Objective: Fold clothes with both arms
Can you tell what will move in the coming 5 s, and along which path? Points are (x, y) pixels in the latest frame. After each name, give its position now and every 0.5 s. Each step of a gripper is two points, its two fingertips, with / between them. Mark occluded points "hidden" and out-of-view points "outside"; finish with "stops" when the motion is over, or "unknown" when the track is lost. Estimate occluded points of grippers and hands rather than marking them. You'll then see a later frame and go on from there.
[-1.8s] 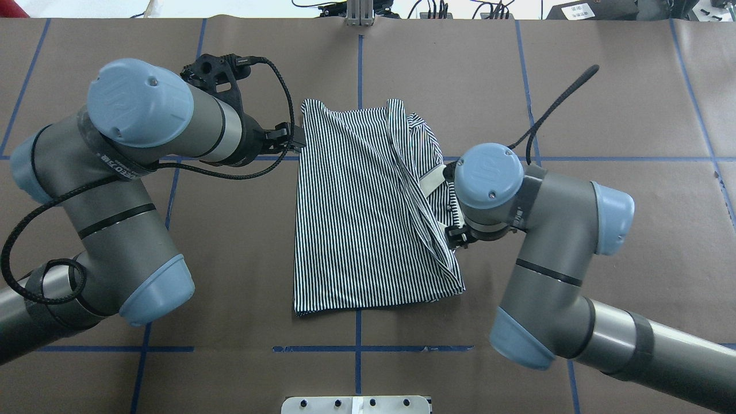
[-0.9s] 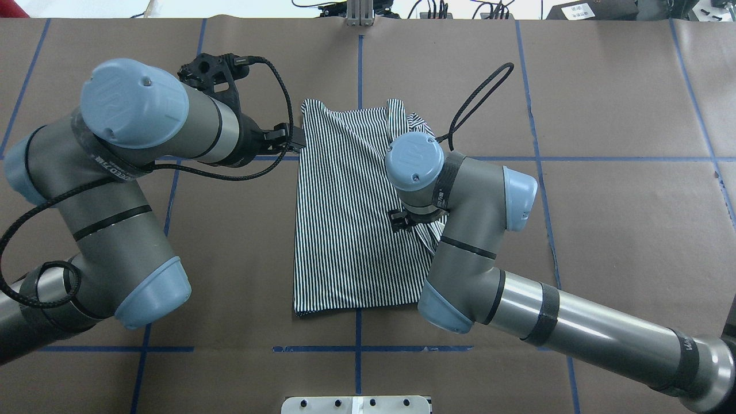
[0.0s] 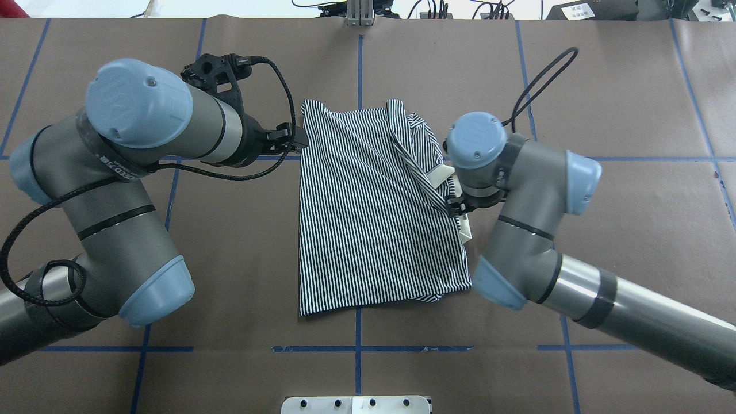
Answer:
robot's right gripper: (465, 216)/(506, 203) (508, 191)/(550, 175) (428, 146)/(467, 131) (395, 141)/(433, 127) (394, 155)/(430, 140) (398, 159)/(433, 144) (422, 149)/(457, 132) (508, 102)/(544, 81) (453, 97)/(491, 81) (405, 119)/(440, 103) (409, 120)/(443, 103)

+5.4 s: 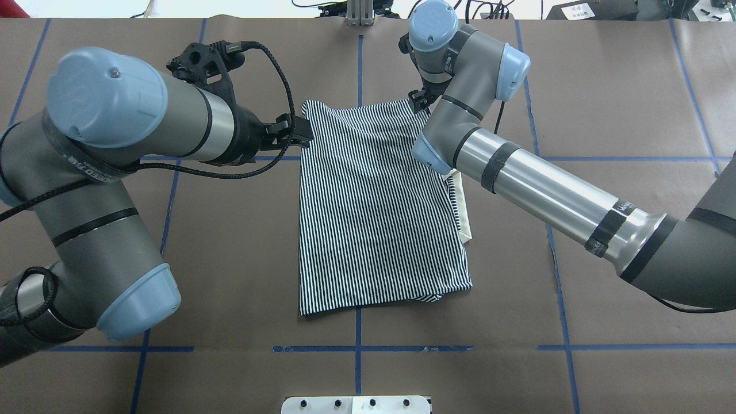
robot's left gripper: (255, 155)/(304, 141) (257, 168)/(306, 152) (277, 261)/(322, 238) (285, 297)/(325, 275) (289, 295)/(327, 273) (293, 310)/(332, 288) (293, 317)/(328, 298) (288, 320)/(321, 301) (290, 322)/(323, 303) (293, 319)/(325, 301) (292, 316)/(323, 298)
robot's right gripper: (428, 109)/(461, 90) (425, 108)/(460, 91) (442, 135)/(484, 126) (465, 166)/(512, 162) (463, 169)/(510, 167) (463, 169)/(510, 168) stops

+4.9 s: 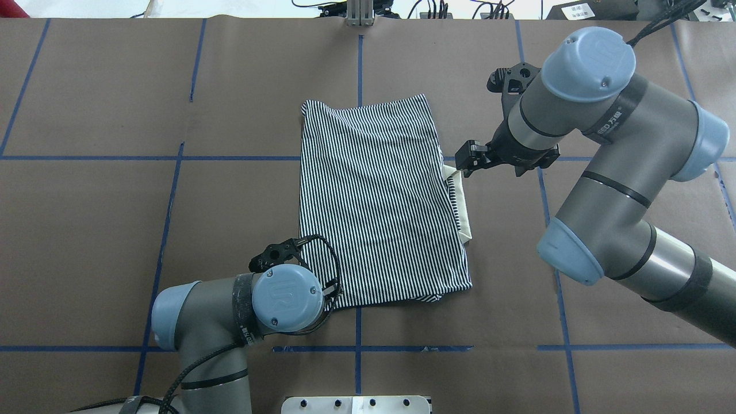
robot's left gripper: (292, 316)/(324, 299) (295, 314)/(320, 300) (308, 307)/(310, 306) (305, 297)/(307, 296) (299, 291)/(301, 290) stops
robot's right gripper: (467, 173)/(514, 172) (467, 174)/(514, 173) (467, 174)/(514, 173) (453, 189)/(501, 192) (416, 240)/(461, 258) (397, 261)/(434, 291) (388, 254)/(417, 287) (393, 259)/(421, 292) (402, 266)/(430, 300) (401, 275)/(430, 309) (400, 273)/(429, 306)

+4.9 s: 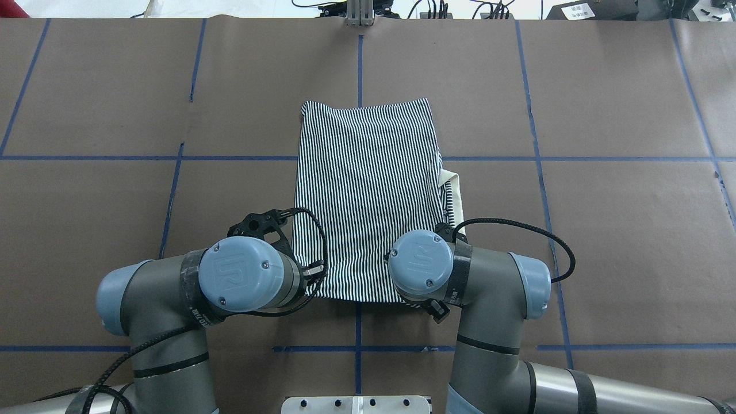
black and white striped shirt: (374, 206) (374, 206) (374, 205) (374, 205) (373, 210) (368, 229) (361, 245) (361, 230) (362, 213) (366, 198) (370, 191)
robot's left gripper: (298, 285)/(300, 284) (298, 285)/(300, 284) (298, 286)/(300, 285) (298, 285)/(300, 285) (298, 287)/(300, 286) (292, 319)/(294, 318) (289, 340)/(291, 339) (294, 296)/(296, 295) (292, 253)/(293, 252) (287, 169)/(295, 163) (265, 152)/(297, 131)
robot's right gripper: (400, 273)/(429, 307) (401, 273)/(429, 305) (408, 281)/(421, 296) (412, 287)/(414, 289) (408, 286)/(410, 289) (396, 309)/(399, 312) (400, 310)/(403, 313) (407, 287)/(410, 289) (406, 242)/(409, 245) (398, 156)/(405, 161) (403, 105)/(433, 125)

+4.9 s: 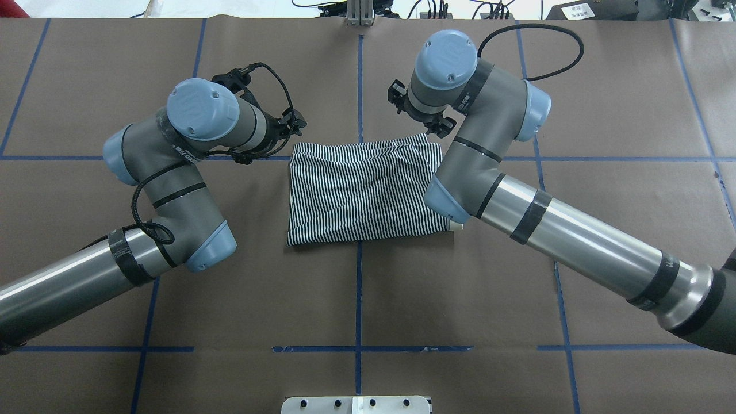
robot's left gripper: (269, 152)/(295, 135) (232, 139)/(269, 118) (127, 106)/(172, 96) outside/(22, 79) outside outside outside outside outside stops
robot's right gripper: (402, 113)/(427, 130) (422, 80)/(458, 99) (507, 63)/(552, 68) (642, 85)/(687, 79) outside outside outside outside outside outside outside

